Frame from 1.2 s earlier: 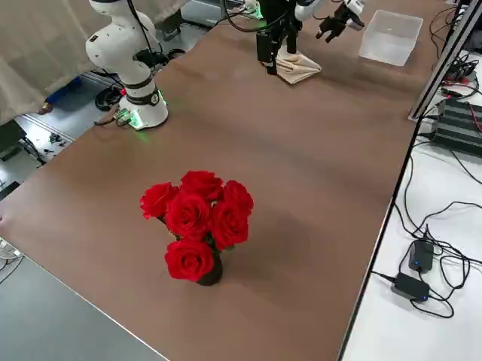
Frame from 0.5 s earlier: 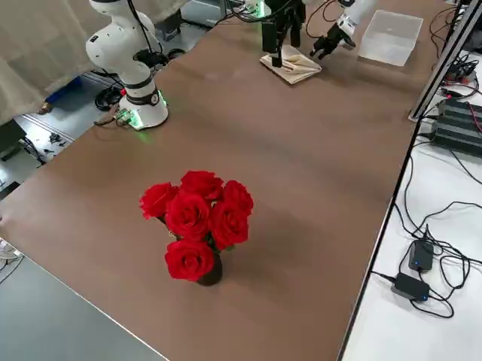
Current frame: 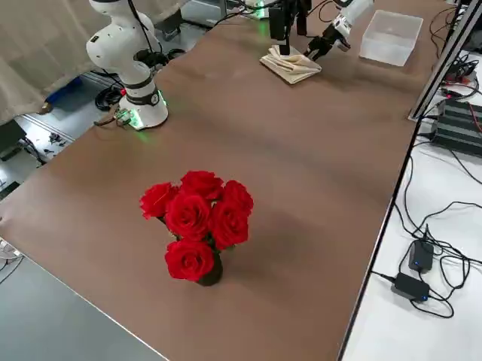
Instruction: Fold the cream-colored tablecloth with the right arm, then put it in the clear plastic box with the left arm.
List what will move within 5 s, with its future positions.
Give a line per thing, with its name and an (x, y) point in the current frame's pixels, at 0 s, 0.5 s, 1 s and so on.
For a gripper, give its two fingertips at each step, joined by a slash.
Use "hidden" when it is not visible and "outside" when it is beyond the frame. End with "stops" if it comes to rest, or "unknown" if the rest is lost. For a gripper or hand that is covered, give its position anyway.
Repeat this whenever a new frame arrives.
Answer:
cream-colored tablecloth: (291, 65) (291, 65) (290, 65) (288, 65) (286, 65) (298, 54) (320, 36) (346, 15) (362, 10) (377, 10) (391, 10)
robot's left gripper: (307, 51)/(314, 55) (307, 51)/(315, 55) (304, 55)/(311, 58) (297, 58)/(301, 60) (299, 56)/(300, 56) (304, 39)/(305, 40) (328, 18)/(330, 19) outside outside outside outside
robot's right gripper: (285, 54)/(301, 36) (284, 63)/(296, 44) (283, 64)/(295, 45) (283, 64)/(295, 45) (283, 64)/(295, 45) (283, 64)/(295, 45) (284, 62)/(296, 43) (284, 59)/(300, 41) stops

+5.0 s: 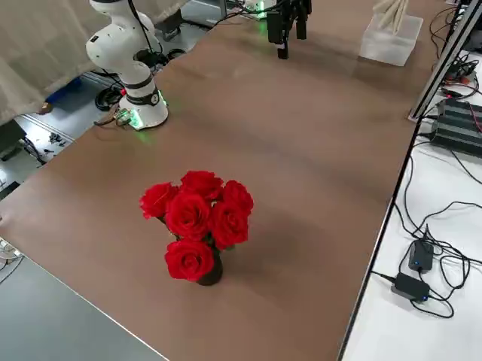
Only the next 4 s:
cream-colored tablecloth: (391, 10) (387, 12) (382, 17) (381, 24) (387, 31) (392, 38) stops
robot's left gripper: outside outside outside (388, 7)/(391, 7) (393, 14)/(407, 12) outside outside outside outside

